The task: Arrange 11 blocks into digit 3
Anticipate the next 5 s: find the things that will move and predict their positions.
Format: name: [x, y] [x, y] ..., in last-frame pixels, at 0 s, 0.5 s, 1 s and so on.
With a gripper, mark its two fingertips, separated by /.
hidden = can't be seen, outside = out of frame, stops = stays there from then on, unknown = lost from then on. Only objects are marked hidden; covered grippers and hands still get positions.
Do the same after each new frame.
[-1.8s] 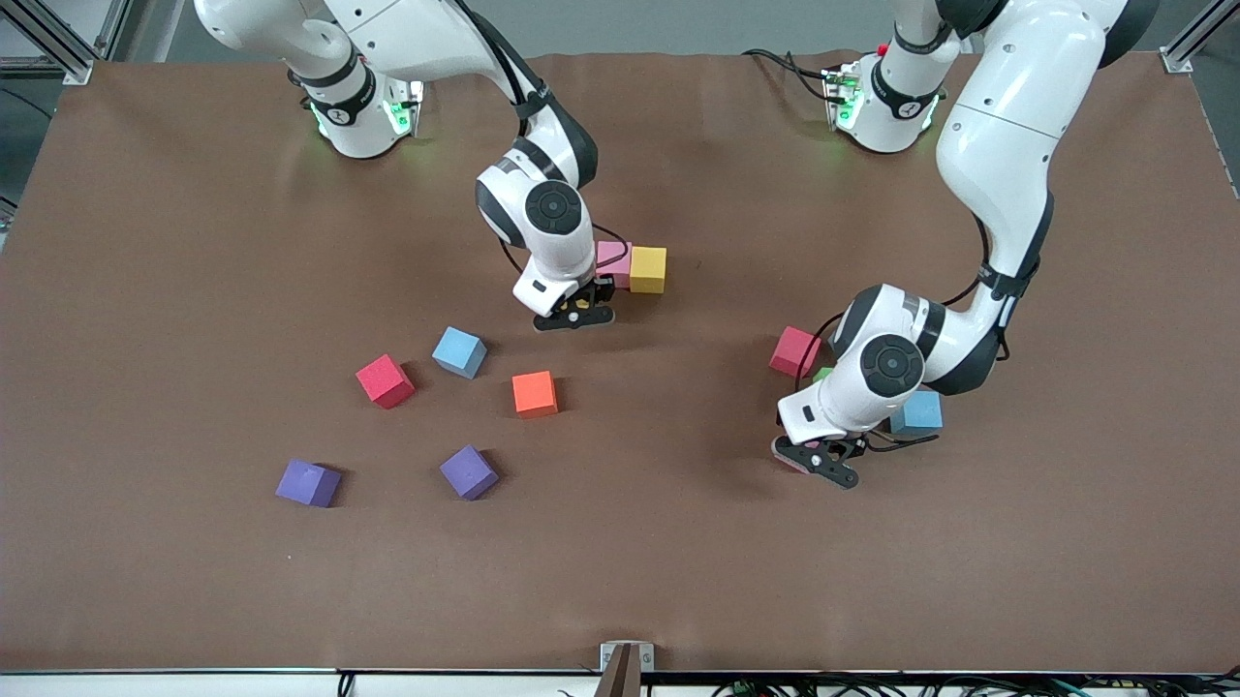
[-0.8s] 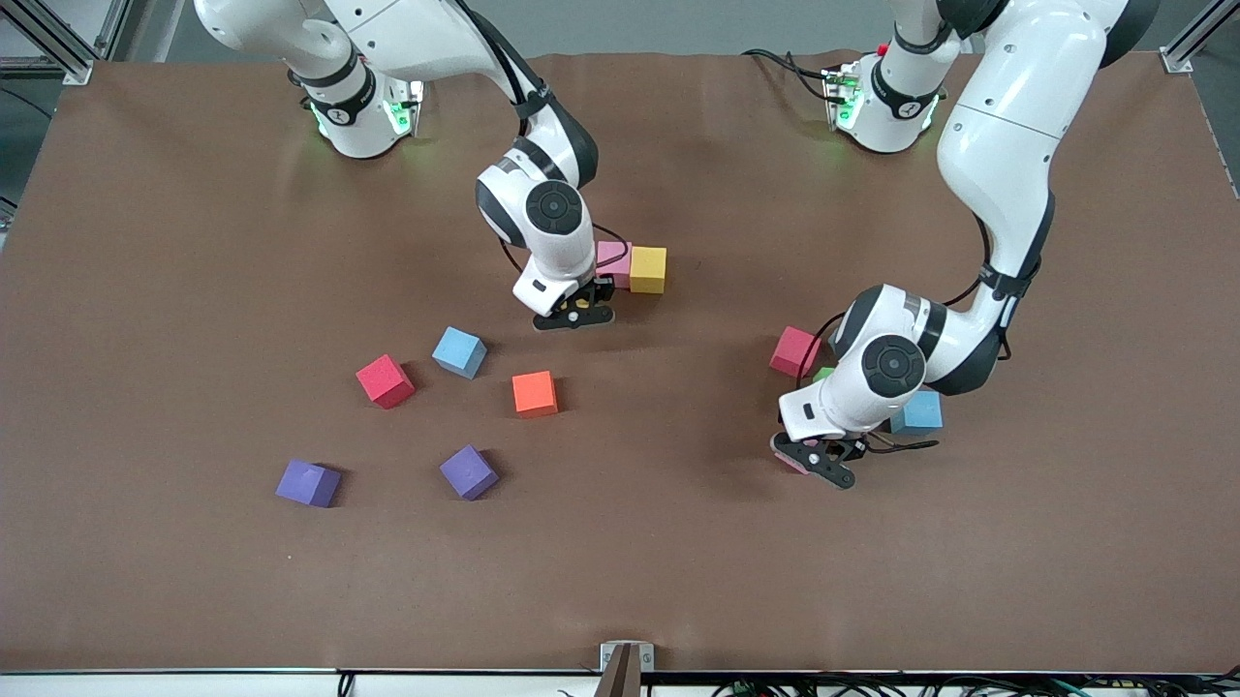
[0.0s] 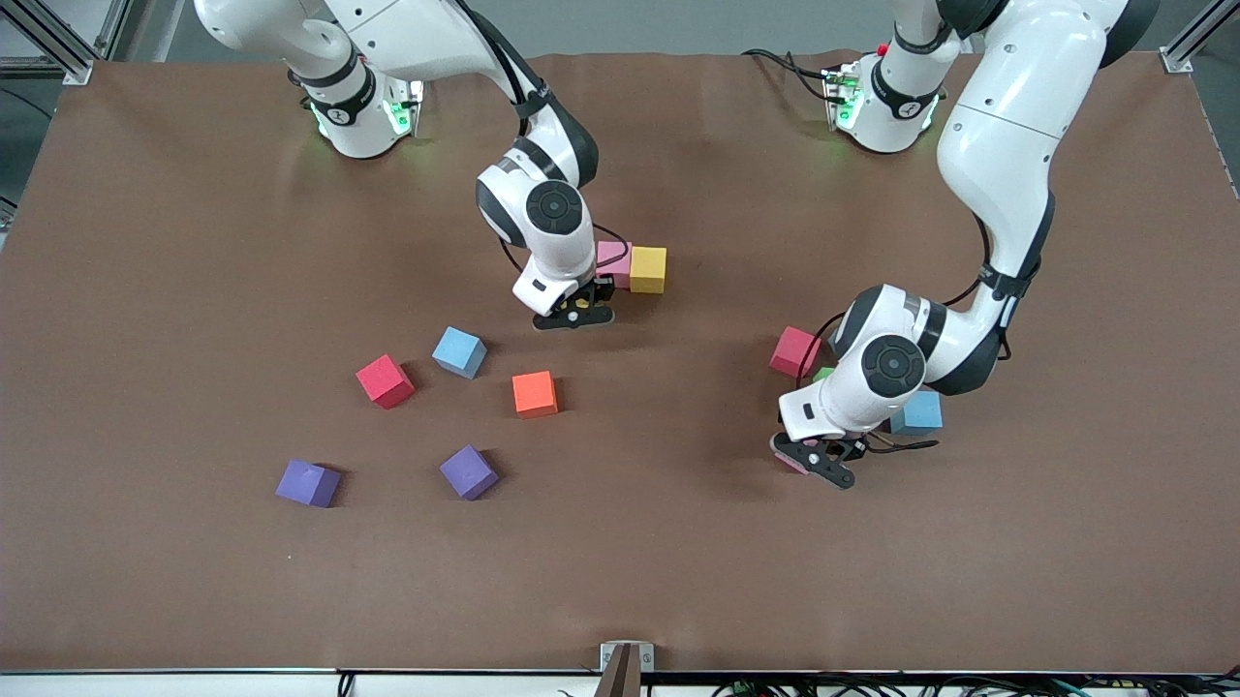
blue cube: [459, 352] [459, 352] [459, 352] [459, 352] [459, 352] [459, 352] [459, 352] [460, 352] [468, 349] [508, 338] [551, 330]
robot's right gripper: [561, 308]/[590, 305] [552, 309]/[600, 303] [544, 313]/[595, 309] [456, 316]/[510, 327] [427, 334]/[480, 351] [429, 339]/[473, 359] [431, 344]/[472, 363] [439, 348]/[472, 363] [446, 345]/[476, 354] [487, 332]/[520, 337] [531, 324]/[566, 325]

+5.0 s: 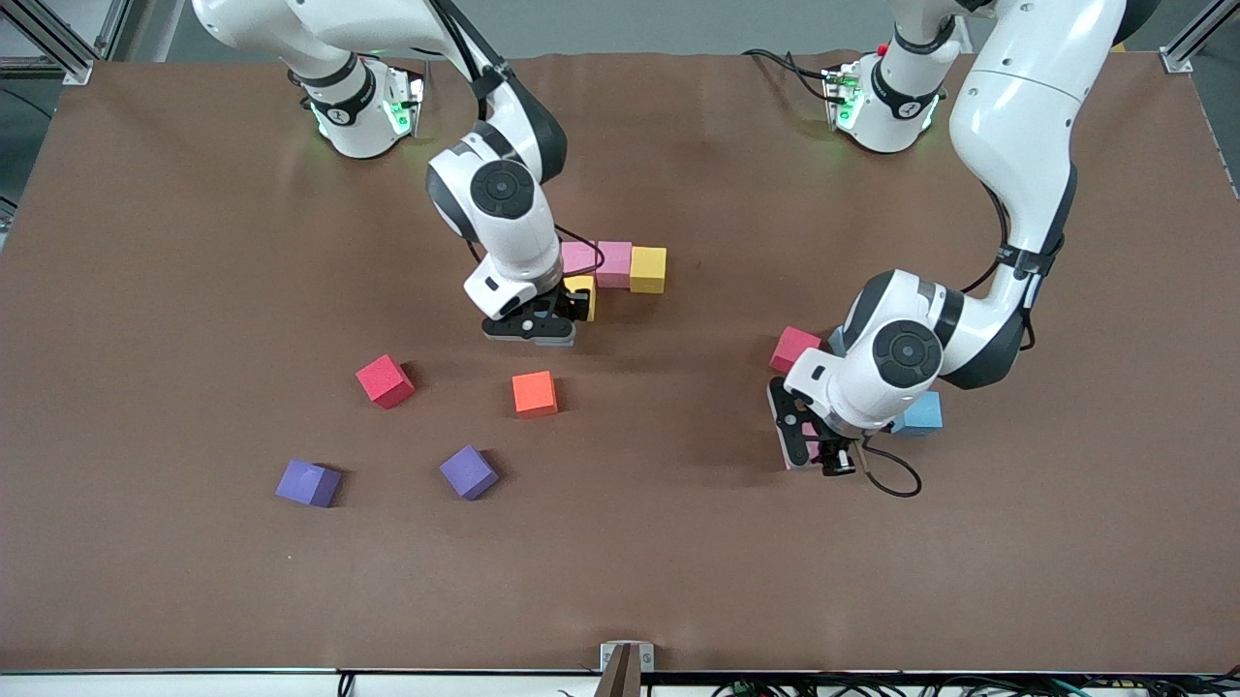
blue cube: [554, 329] [573, 335] stops
pink cube: [802, 447] [772, 429] [735, 415] [724, 410] stops
robot's left gripper: [807, 429]/[817, 460] [780, 414]/[783, 445] [739, 398]/[738, 429] stops
robot's right gripper: [534, 325]/[569, 326] [550, 342]/[583, 341] stops

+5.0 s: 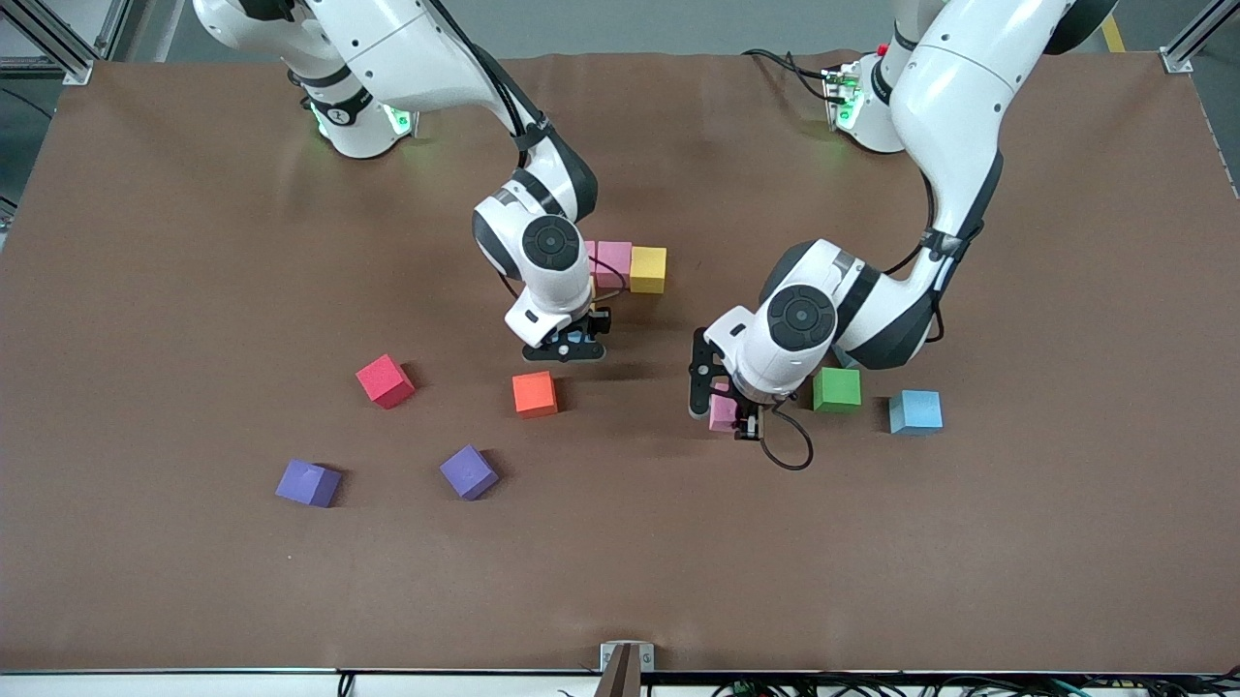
pink cube: [727, 410] [720, 406] [706, 397] [699, 393] [699, 393] [699, 393] [699, 393] [699, 393] [698, 391] [673, 377] [635, 361]
robot's left gripper: [739, 395]/[738, 426] [737, 394]/[737, 425] [711, 380]/[711, 410] [710, 378]/[709, 408] [710, 378]/[710, 408] [710, 378]/[711, 408] [710, 378]/[711, 408] [710, 378]/[710, 408] [707, 376]/[707, 406] [684, 361]/[685, 391] [642, 345]/[642, 374]
robot's right gripper: [552, 337]/[589, 336] [548, 334]/[597, 334] [553, 331]/[602, 331] [554, 330]/[603, 331] [555, 329]/[604, 329] [556, 328]/[605, 329] [556, 328]/[605, 328] [555, 330]/[604, 331] [540, 328]/[592, 329] [469, 325]/[526, 327] [363, 313]/[426, 323]

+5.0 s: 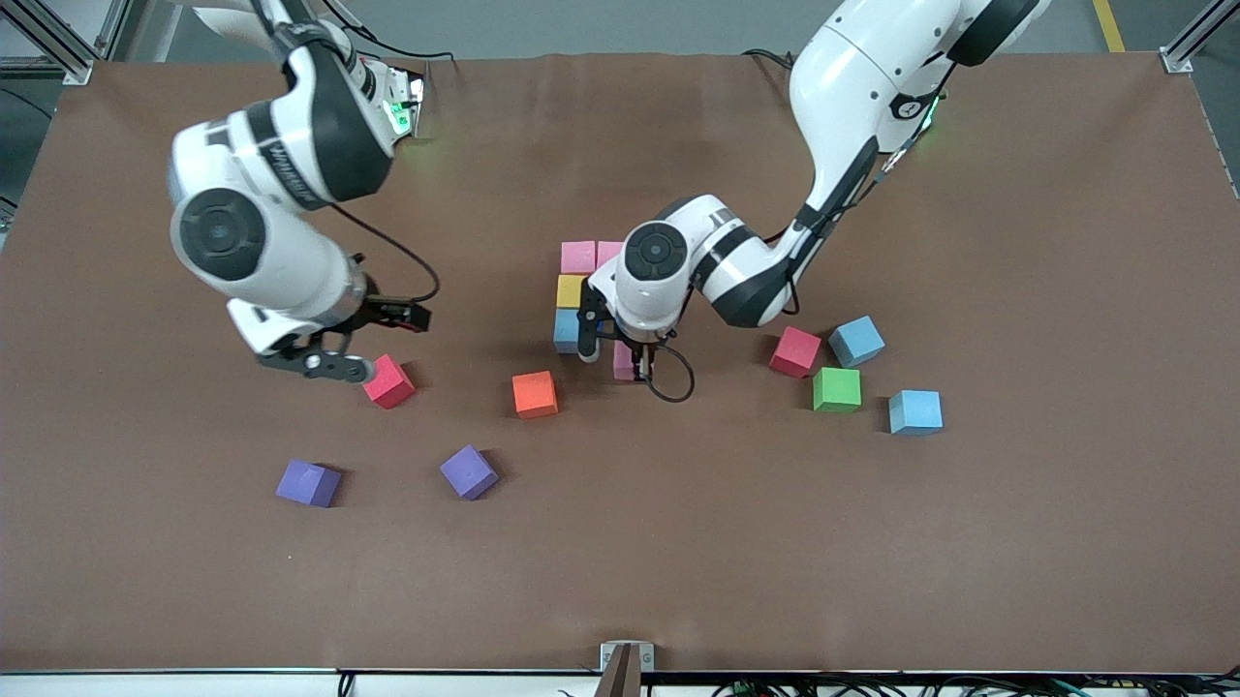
pink cube: [632, 360] [619, 346] stops
robot's left gripper: [639, 343]/[639, 372] [621, 324]/[619, 352] [618, 319]/[616, 346] [620, 319]/[618, 346] [622, 320]/[621, 347] [621, 318]/[620, 345] [624, 321]/[623, 349] [620, 324]/[619, 351] [618, 324]/[618, 351] [616, 321]/[616, 367] [624, 311]/[624, 358]
robot's right gripper: [354, 314]/[417, 325] [334, 336]/[397, 348] [337, 345]/[399, 356] [346, 354]/[407, 365] [351, 353]/[413, 364] [358, 354]/[420, 364] [361, 354]/[423, 363] stops

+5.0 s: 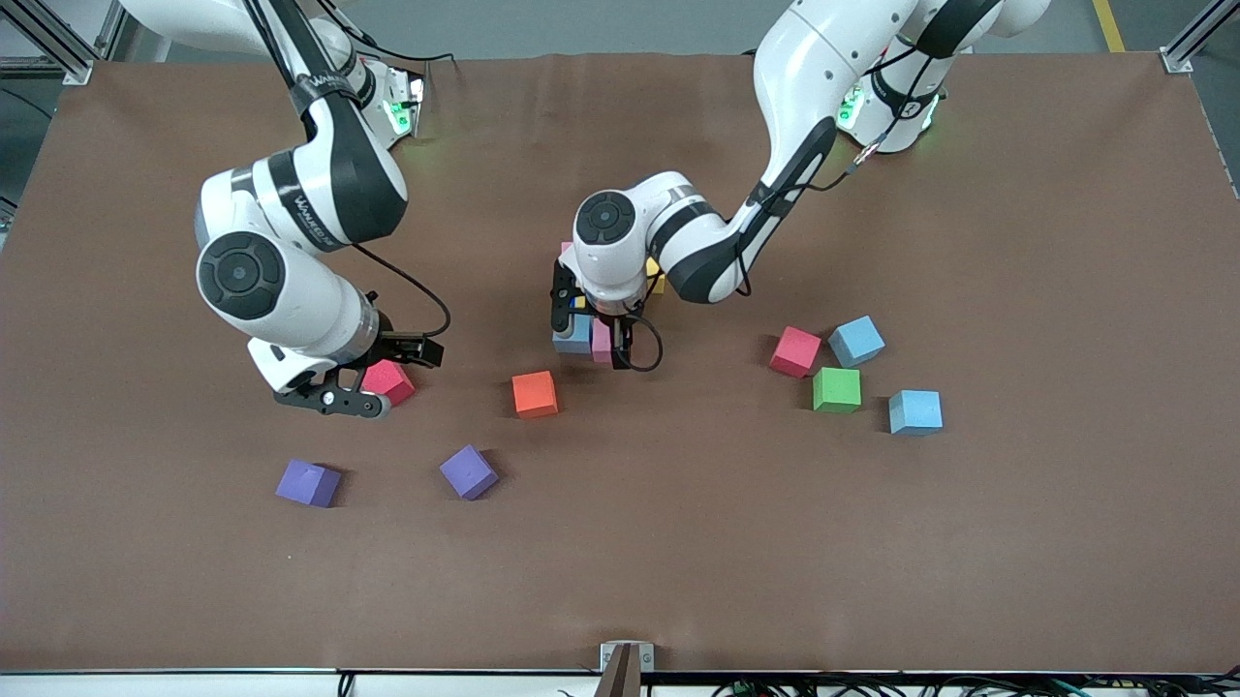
orange cube: [535, 393] [535, 393] [535, 393] [535, 393] [535, 393] [535, 393] [535, 393] [537, 395] [544, 395] [552, 391] [565, 382]
red cube: [794, 352] [794, 352] [794, 352] [794, 352] [794, 352] [794, 352] [794, 352] [794, 352] [785, 362] [743, 366] [704, 357]
robot's left gripper: [624, 312]/[624, 359] [666, 308]/[673, 358] [733, 307]/[738, 357] [758, 300]/[752, 347] [803, 325]/[792, 373] [801, 326]/[788, 372] [799, 325]/[786, 370] [799, 336]/[788, 369] [788, 348]/[778, 376] [744, 352]/[738, 381] [702, 341]/[701, 371]
robot's right gripper: [368, 352]/[429, 361] [410, 337]/[470, 353] [449, 359]/[496, 389] [499, 373]/[538, 408] [507, 368]/[533, 411] [516, 374]/[533, 421] [522, 375]/[538, 419] [527, 385]/[541, 411] [529, 389]/[555, 398] [534, 395]/[562, 394] [548, 385]/[576, 384]

